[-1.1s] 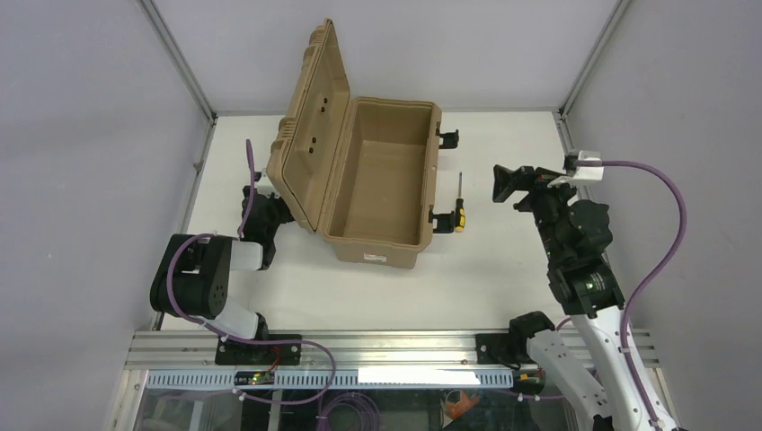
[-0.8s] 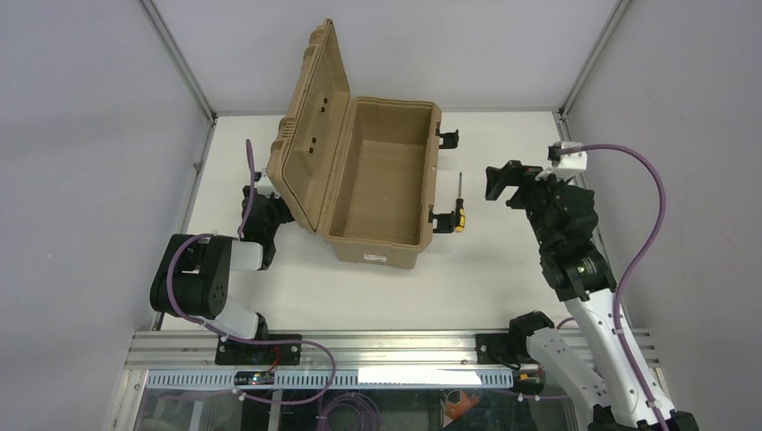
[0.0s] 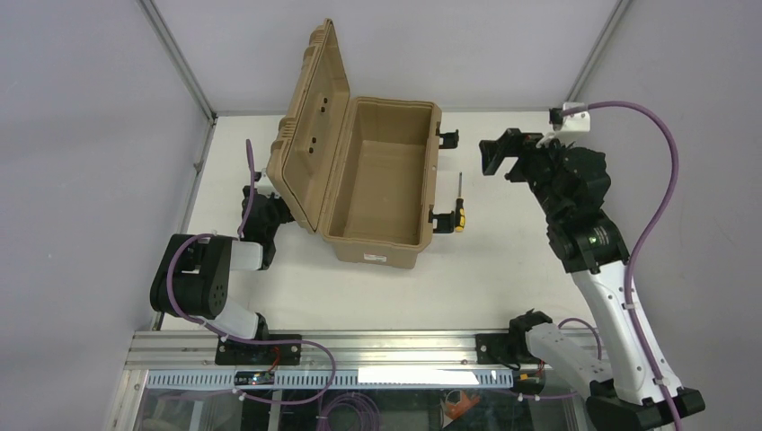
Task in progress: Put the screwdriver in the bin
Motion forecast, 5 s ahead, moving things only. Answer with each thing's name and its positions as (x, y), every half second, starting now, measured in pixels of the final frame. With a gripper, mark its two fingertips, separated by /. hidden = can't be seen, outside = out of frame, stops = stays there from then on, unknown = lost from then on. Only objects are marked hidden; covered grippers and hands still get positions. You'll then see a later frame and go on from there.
yellow and black screwdriver: (460, 204) (460, 204) (460, 204) (460, 204) (460, 204) (460, 204) (460, 204) (461, 204) (466, 199) (473, 167) (473, 129)
right gripper: (487, 174)/(510, 180) (478, 147)/(503, 153) (464, 160)/(491, 164) (454, 182)/(485, 187) (448, 200)/(482, 207) (447, 210)/(477, 218) (449, 213)/(472, 221) (454, 217)/(467, 221) (460, 215)/(472, 218) (467, 186)/(480, 189) (467, 150)/(481, 153)

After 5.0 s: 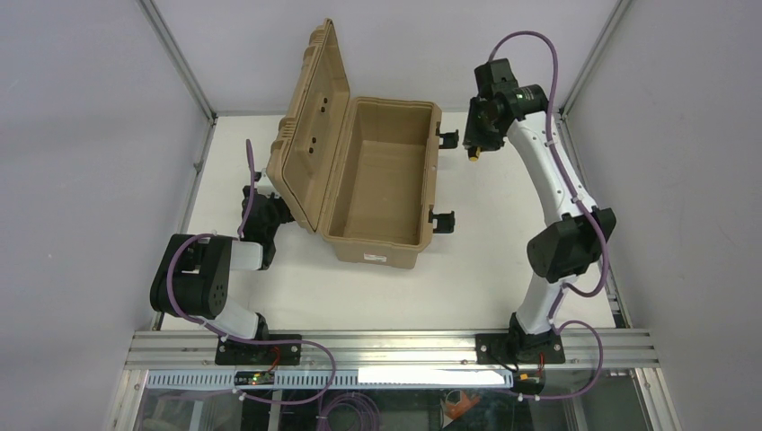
yellow and black screwdriver: (473, 126) (428, 127) (393, 150) (382, 174) (383, 184) stops
right gripper: (467, 148)/(481, 150) (422, 149)/(436, 151) (387, 170)/(401, 171) (375, 193)/(389, 194) (377, 203)/(389, 204) (378, 207)/(390, 208) (372, 200)/(395, 202) (363, 173)/(394, 176) (364, 142)/(400, 145) (413, 122)/(449, 128) (453, 145)/(486, 152)

